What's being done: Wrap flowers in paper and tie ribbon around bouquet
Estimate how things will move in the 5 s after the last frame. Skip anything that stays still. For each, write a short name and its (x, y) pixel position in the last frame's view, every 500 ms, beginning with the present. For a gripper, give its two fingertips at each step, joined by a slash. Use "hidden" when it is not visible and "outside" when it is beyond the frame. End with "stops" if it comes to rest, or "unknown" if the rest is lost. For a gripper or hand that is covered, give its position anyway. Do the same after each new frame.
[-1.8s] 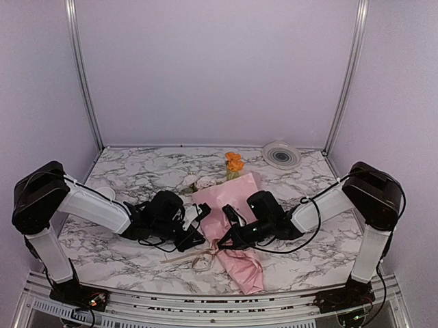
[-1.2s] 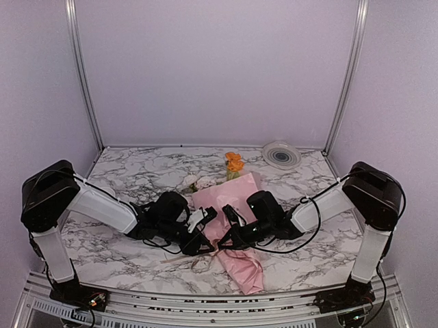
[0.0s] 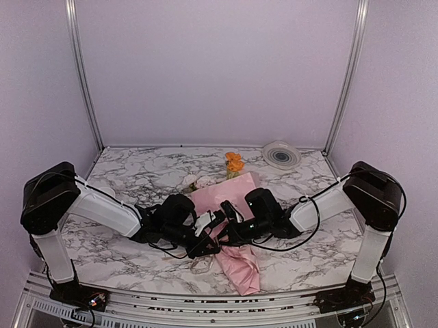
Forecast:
beige ribbon: (210, 255) (219, 255) (222, 256) stops
robot's left gripper: (219, 251)/(219, 252) (219, 252)/(220, 255) (218, 251)/(220, 254) (217, 251)/(219, 254) (218, 250)/(220, 253) (217, 251)/(219, 254) (217, 251)/(219, 254) (217, 251)/(219, 254) (216, 249)/(220, 255) (211, 246)/(216, 255) (200, 254)/(205, 263)
robot's right gripper: (214, 241)/(215, 241) (219, 242)/(221, 242) (226, 240)/(228, 240) (226, 241)/(227, 242) (229, 246)/(231, 246) (233, 248)/(236, 248) (224, 235)/(225, 235) (218, 238)/(219, 238) (219, 243)/(220, 243) (221, 248)/(222, 247) (220, 248)/(221, 248)

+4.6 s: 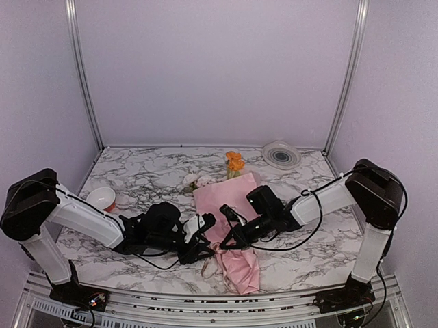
beige ribbon: (221, 259) (220, 259) (220, 259) (220, 257) (220, 257) (220, 252) (224, 243) stops
robot's left gripper: (209, 244)/(214, 253) (200, 261)/(205, 273) (203, 262)/(209, 275) (205, 265)/(208, 272) (205, 266)/(208, 272) (198, 265)/(199, 265) (192, 248)/(192, 248) (191, 237)/(192, 237) (196, 240)/(196, 240) stops
robot's right gripper: (221, 248)/(222, 247) (219, 248)/(221, 248) (218, 247)/(220, 247) (214, 242)/(218, 240) (213, 244)/(215, 243) (212, 234)/(212, 234) (239, 219)/(239, 219) (255, 232)/(256, 232) (264, 233)/(264, 233) stops

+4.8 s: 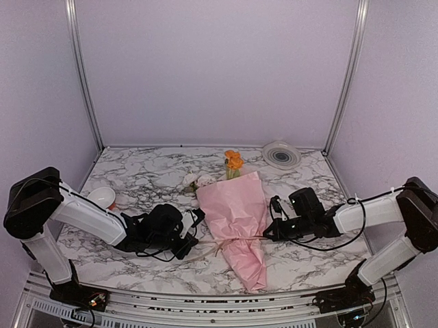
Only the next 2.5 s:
robot's left gripper: (196, 242)/(196, 242) (203, 231)/(203, 232) (198, 234)/(199, 234) (196, 236)/(200, 241) (175, 198)/(199, 214) (108, 181)/(135, 183)
robot's right gripper: (265, 234)/(265, 234) (257, 217)/(257, 217) (268, 238)/(268, 237) (265, 238)/(269, 238) (281, 194)/(302, 198) (326, 177)/(346, 187)

